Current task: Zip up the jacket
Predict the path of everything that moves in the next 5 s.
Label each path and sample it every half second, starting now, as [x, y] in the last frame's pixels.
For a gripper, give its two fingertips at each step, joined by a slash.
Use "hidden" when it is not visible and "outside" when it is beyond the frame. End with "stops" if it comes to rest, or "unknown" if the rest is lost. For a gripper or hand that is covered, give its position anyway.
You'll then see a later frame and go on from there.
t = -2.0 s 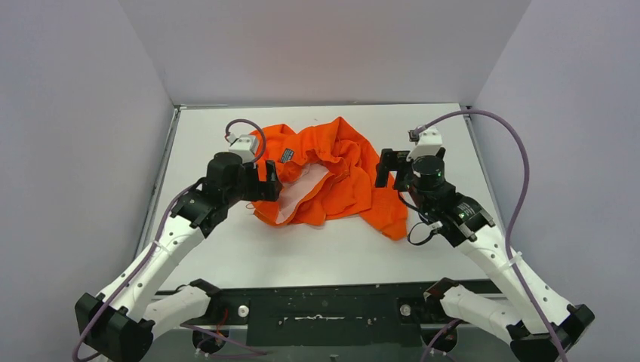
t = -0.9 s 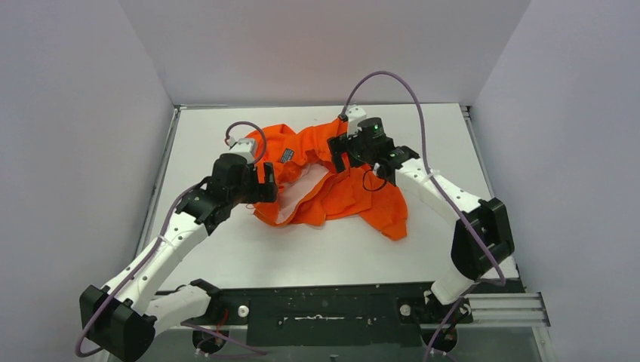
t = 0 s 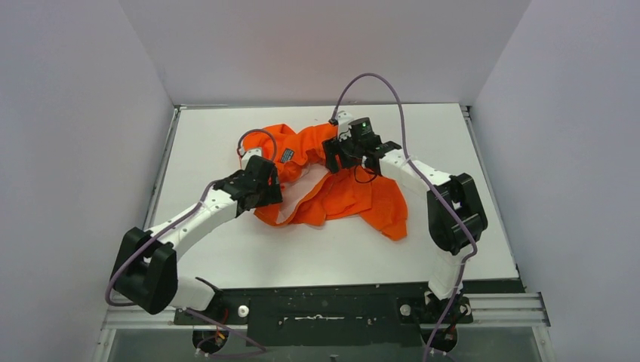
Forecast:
orange jacket: [328, 178] [330, 177] [332, 173] [326, 161] [324, 162] [325, 169] [326, 190] [321, 172] [321, 180] stops
robot's left gripper: [251, 201]/[275, 196] [266, 200]/[269, 199] [259, 157]/[261, 157] [243, 101]/[245, 101] [223, 54]/[226, 54] [255, 88]/[258, 88] [266, 122]/[268, 121] [266, 92]/[270, 91] [257, 112]/[283, 107] [276, 150]/[302, 147] [281, 205]/[308, 207]
robot's right gripper: [327, 166]/[344, 156] [331, 157]/[333, 156] [347, 132]/[349, 131] [365, 107]/[368, 106] [400, 61]/[404, 59] [392, 75]/[395, 75] [375, 108]/[378, 108] [356, 88]/[367, 88] [363, 99]/[389, 103] [355, 145]/[382, 143] [339, 199]/[367, 193]

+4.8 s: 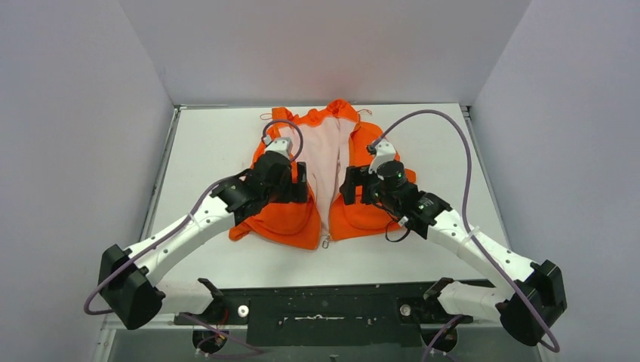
robot's left gripper: [279, 189]/[306, 190] [287, 229]/[312, 233] [289, 236]/[311, 240] [294, 237]/[312, 241] [305, 240]/[325, 245] [301, 238]/[322, 242] [301, 239]/[317, 242] [310, 238]/[312, 238] [307, 237]/[309, 237] [297, 227]/[299, 227] [294, 230]/[296, 230]
robot's right gripper: [341, 189]/[368, 183] [340, 214]/[367, 208] [345, 223]/[371, 219] [345, 224]/[372, 220] [345, 224]/[372, 220] [346, 225]/[372, 221] [347, 225]/[373, 221] [346, 227]/[373, 223] [345, 232]/[371, 228] [340, 231]/[362, 226] [342, 232]/[358, 228]

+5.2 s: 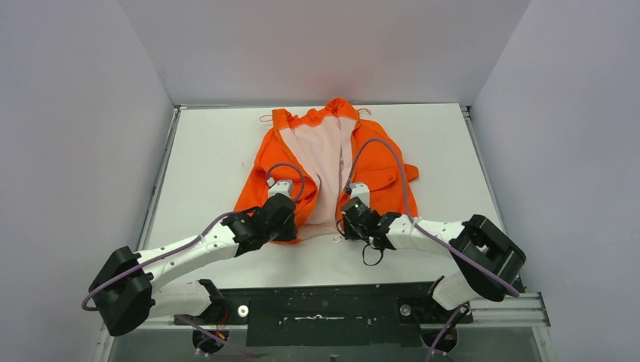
orange jacket: [326, 178] [326, 178] [325, 178] [325, 182] [325, 185] [321, 188] [318, 190] stops
robot's left gripper: [293, 230]/[295, 230] [291, 228]/[293, 228] [295, 224]/[297, 224] [306, 222]/[308, 222] [312, 204]/[314, 204] [304, 190]/[306, 190] [301, 188]/[302, 188] [300, 180]/[301, 180] [302, 176]/[302, 177] [305, 180]/[306, 181] [307, 185]/[308, 186]
robot's right gripper: [346, 230]/[354, 228] [352, 226]/[354, 225] [353, 219]/[355, 218] [346, 227]/[348, 226] [338, 213]/[340, 212] [345, 202]/[347, 200] [354, 168]/[357, 165] [352, 170]/[353, 167] [343, 196]/[344, 194] [333, 195]/[334, 193] [327, 189]/[328, 187]

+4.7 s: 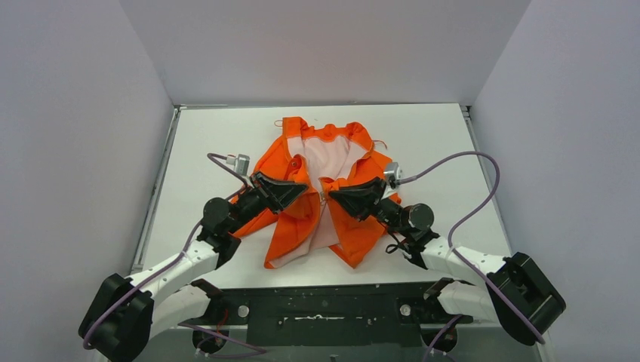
robot's right gripper: [330, 191]/[331, 189] [325, 189]/[326, 186] [321, 190]/[322, 188] [320, 188]/[321, 186] [318, 187]/[319, 185] stops

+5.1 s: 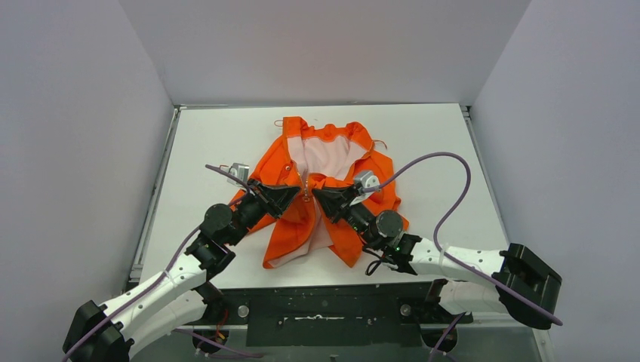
robot's left gripper: [297, 185]/[299, 185] [297, 184]/[298, 185] [297, 184]/[299, 185] [295, 183]/[297, 184] [292, 182]/[294, 182] [293, 183]/[295, 183] [298, 185]/[299, 186] [302, 190]/[303, 190] [306, 196]/[307, 196] [308, 200]/[309, 200] [308, 204]/[310, 204]
robot's right gripper: [313, 188]/[315, 187] [312, 186]/[314, 184] [311, 185]/[313, 183] [310, 186]/[312, 184] [306, 182]/[309, 181] [305, 177]/[307, 176] [306, 177]/[309, 175] [316, 185]/[319, 183] [329, 193]/[338, 190] [321, 220]/[333, 202] [314, 237]/[319, 214]

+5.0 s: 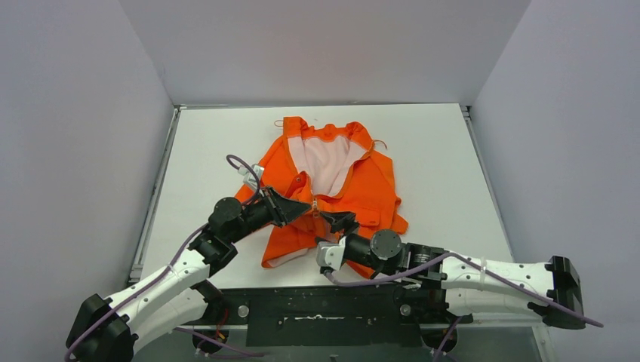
orange jacket: [322, 195] [322, 195] [322, 195] [322, 195] [322, 196] [322, 196] [321, 196] [321, 196] [321, 195] [326, 194] [342, 198]
robot's left gripper: [308, 204]/[310, 204] [308, 204]/[310, 204] [309, 205]/[310, 205] [308, 204]/[309, 204] [309, 207]/[310, 207] [311, 211]/[312, 212] [312, 213]/[312, 213] [312, 215]/[313, 215] [311, 217]/[312, 218] [307, 223]/[308, 224] [300, 229]/[302, 229]
robot's right gripper: [314, 237]/[318, 213] [311, 228]/[312, 213] [315, 221]/[316, 210] [314, 216]/[314, 214] [318, 203]/[319, 200] [319, 202]/[320, 200] [319, 191]/[320, 189] [326, 174]/[327, 172] [345, 148]/[347, 147] [378, 118]/[380, 117] [422, 91]/[425, 90]

